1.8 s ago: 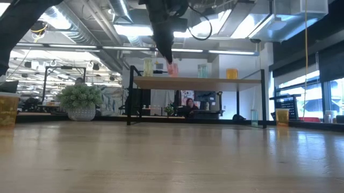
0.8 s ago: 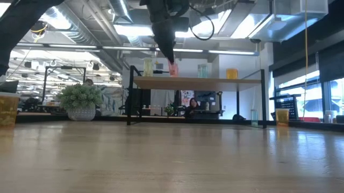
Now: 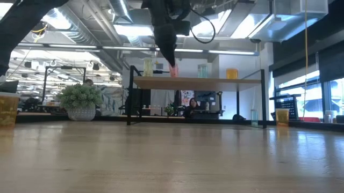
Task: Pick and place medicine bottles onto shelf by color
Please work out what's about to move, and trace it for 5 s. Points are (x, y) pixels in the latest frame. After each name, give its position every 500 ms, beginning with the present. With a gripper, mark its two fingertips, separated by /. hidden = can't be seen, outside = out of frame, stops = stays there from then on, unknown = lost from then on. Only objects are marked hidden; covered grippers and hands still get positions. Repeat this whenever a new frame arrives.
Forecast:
robot's left gripper: (173, 67)/(173, 65) (172, 68)/(171, 67) (172, 67)/(172, 66) (170, 68)/(170, 67) (166, 48)/(166, 47) (152, 26)/(153, 22) outside outside (51, 9)/(58, 2) (15, 27)/(19, 23) outside

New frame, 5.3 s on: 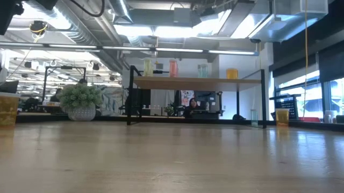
robot's left gripper: outside outside (4, 33)/(3, 28) (8, 33)/(8, 27) (57, 32)/(58, 26) (66, 27)/(66, 19) (66, 27)/(67, 19) (72, 23)/(73, 14) (90, 18)/(91, 9) (102, 13)/(102, 5) (110, 11)/(113, 6)
robot's right gripper: outside outside/(210, 1) outside/(227, 6) outside/(251, 2) (263, 31)/(272, 32) (271, 57)/(282, 56) (281, 73)/(293, 72) (285, 88)/(298, 87) (283, 87)/(296, 87) (281, 94)/(295, 94) (281, 95)/(294, 95)

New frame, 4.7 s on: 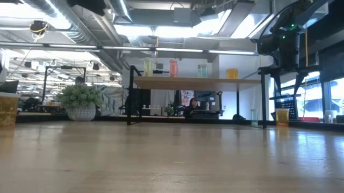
robot's right gripper: (281, 95)/(295, 95) (281, 95)/(294, 95) (281, 95)/(294, 95) (280, 94)/(294, 95) (280, 94)/(294, 95) (279, 94)/(292, 95) (276, 92)/(288, 94) (275, 97)/(290, 99) (273, 97)/(288, 100) (276, 98)/(291, 100) (275, 102)/(288, 104)

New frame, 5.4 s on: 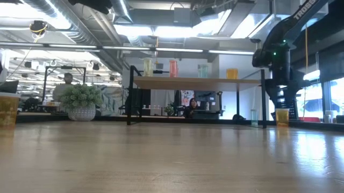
orange medicine bottle: (282, 117) (282, 117) (276, 118) (271, 120) (268, 121) stops
robot's right gripper: (276, 104)/(289, 107) (276, 109)/(289, 111) (276, 110)/(288, 113) (264, 111)/(276, 113) (268, 104)/(279, 106) (265, 107)/(274, 109) (279, 94)/(293, 96) (278, 78)/(299, 82) (276, 76)/(297, 80) (276, 77)/(294, 81) (263, 91)/(281, 97)

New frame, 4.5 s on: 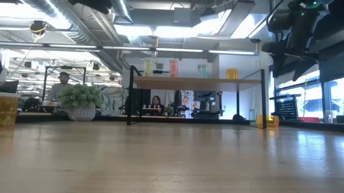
pink medicine bottle: (173, 69) (173, 69) (173, 69) (173, 69) (173, 69) (172, 69) (170, 69) (167, 69) (167, 69) (166, 69) (162, 69)
wooden shelf with black frame: (196, 92) (196, 92) (196, 92) (196, 92) (196, 92) (196, 92) (193, 92) (190, 92) (190, 92) (189, 92) (185, 92)
robot's right gripper: (276, 77)/(294, 81) (263, 91)/(281, 97) (267, 101)/(285, 105) (270, 108)/(289, 111) (267, 106)/(286, 110) (268, 107)/(287, 110) (263, 106)/(283, 109) (264, 106)/(282, 108) (270, 108)/(288, 107) (266, 106)/(285, 106) (263, 105)/(281, 105)

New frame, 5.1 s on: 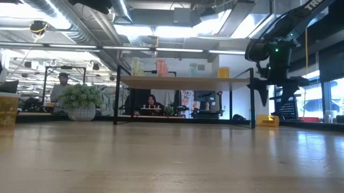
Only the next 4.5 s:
orange medicine bottle: (268, 121) (268, 121) (268, 121) (268, 121) (268, 121) (268, 121) (268, 121) (267, 121) (270, 121) (276, 118)
robot's right gripper: (264, 105)/(282, 104) (266, 106)/(279, 103) (266, 112)/(280, 108) (265, 118)/(278, 114) (262, 121)/(275, 117) (263, 122)/(275, 118) (264, 122)/(275, 118) (265, 122)/(274, 119) (266, 122)/(274, 119) (275, 123)/(284, 120)

